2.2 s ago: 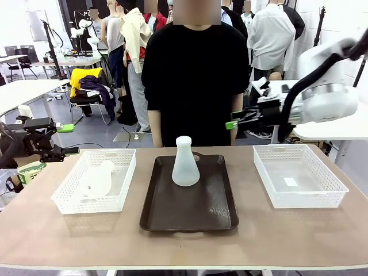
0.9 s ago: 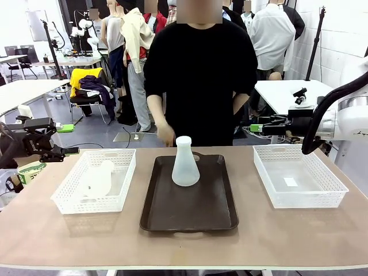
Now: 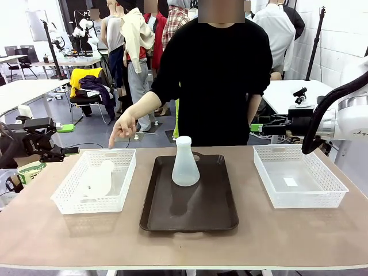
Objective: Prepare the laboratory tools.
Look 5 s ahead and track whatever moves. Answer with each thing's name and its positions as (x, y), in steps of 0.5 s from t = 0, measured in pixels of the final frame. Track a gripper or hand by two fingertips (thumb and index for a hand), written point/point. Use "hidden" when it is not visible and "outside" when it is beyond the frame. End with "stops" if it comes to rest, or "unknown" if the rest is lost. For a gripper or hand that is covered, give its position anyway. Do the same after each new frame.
hand on the left: (128, 134)/(110, 147) (130, 134)/(111, 147) (133, 135)/(115, 149) (135, 135)/(117, 148) (136, 134)/(118, 148) (138, 134)/(121, 148) (142, 135)/(126, 148) (143, 136)/(126, 148) (142, 137)/(127, 147) (145, 139)/(134, 142) (164, 146)/(156, 151)
robot's left gripper: (73, 129)/(78, 150) (73, 129)/(78, 150) (77, 126)/(77, 142) (89, 141)/(71, 142) (91, 156)/(68, 153) (108, 156)/(87, 154) (110, 160)/(89, 159) (115, 164)/(95, 164) (117, 166)/(96, 167) stops

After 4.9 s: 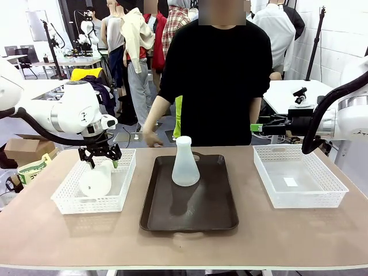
large translucent plastic conical flask: (98, 180) (97, 179) (95, 179) (95, 179) (95, 179) (95, 179) (95, 179) (95, 178) (93, 167) (90, 162) (90, 162)
hand on the left: (162, 144)/(152, 149) (174, 151)/(168, 158) outside outside outside outside outside outside outside outside (175, 149)/(171, 156)
hand on the right: outside outside outside outside outside outside outside (250, 147)/(254, 154) (238, 137)/(242, 144) (227, 120)/(225, 128) (214, 145)/(214, 165)
robot's left gripper: (115, 167)/(94, 168) (113, 169)/(97, 170) (111, 170)/(99, 171) (111, 171)/(99, 171) (112, 171)/(100, 171) (112, 171)/(100, 171) (112, 171)/(100, 171) (112, 170)/(101, 170) (113, 156)/(101, 156) (112, 150)/(101, 149) (112, 149)/(100, 149)

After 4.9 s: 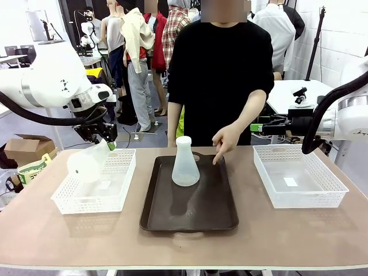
large translucent plastic conical flask: (90, 162) (90, 162) (102, 156) (129, 143) (151, 141) (163, 148) (168, 160) (172, 171) (183, 177) (187, 180) (187, 183)
hand on the right: (214, 144)/(214, 164) (212, 147)/(212, 168) (213, 144)/(215, 165) (215, 139)/(215, 160) (216, 136)/(214, 156) (215, 135)/(213, 154) (214, 136)/(212, 155) (214, 137)/(212, 156) (219, 133)/(216, 150) (233, 137)/(233, 143) (249, 147)/(253, 154)
robot's left gripper: (112, 149)/(100, 148) (112, 149)/(100, 149) (124, 143)/(113, 141) (153, 124)/(146, 121) (176, 122)/(173, 117) (174, 119)/(176, 114) (174, 119)/(175, 114) (177, 141)/(180, 136) (192, 163)/(195, 154) (196, 168)/(198, 158) (196, 171)/(198, 162)

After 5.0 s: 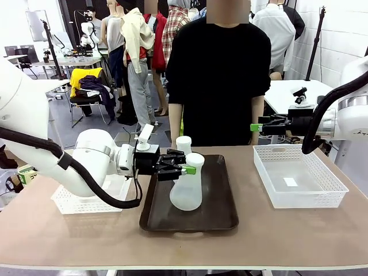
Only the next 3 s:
robot's left gripper: (196, 171)/(198, 162) (194, 175)/(197, 161) (190, 180)/(195, 165) stops

